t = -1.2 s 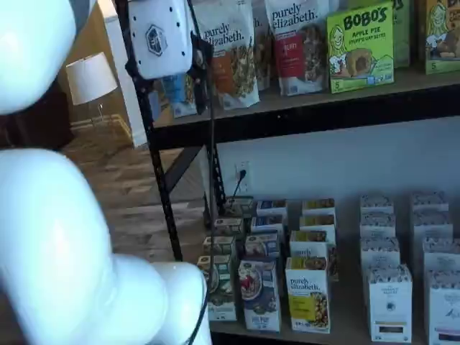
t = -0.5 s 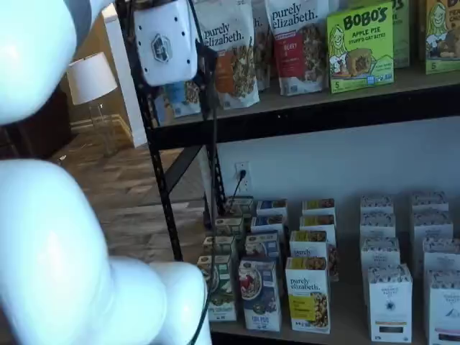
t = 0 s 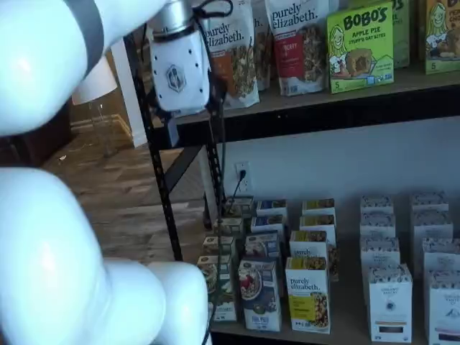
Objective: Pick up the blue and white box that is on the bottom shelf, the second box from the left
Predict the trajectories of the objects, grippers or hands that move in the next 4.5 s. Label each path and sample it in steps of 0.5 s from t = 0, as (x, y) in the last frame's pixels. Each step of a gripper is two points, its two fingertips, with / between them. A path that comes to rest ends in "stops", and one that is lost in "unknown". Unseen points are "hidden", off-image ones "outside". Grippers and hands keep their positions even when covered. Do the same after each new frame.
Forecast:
gripper: (176, 139)/(215, 136) (186, 160)/(224, 159) (195, 195)/(231, 192) (203, 228)/(236, 226) (204, 248)/(237, 248) (205, 262)/(236, 262) (212, 269)/(243, 269) (218, 282)/(247, 283) (217, 287)/(245, 289) (219, 288)/(246, 289)

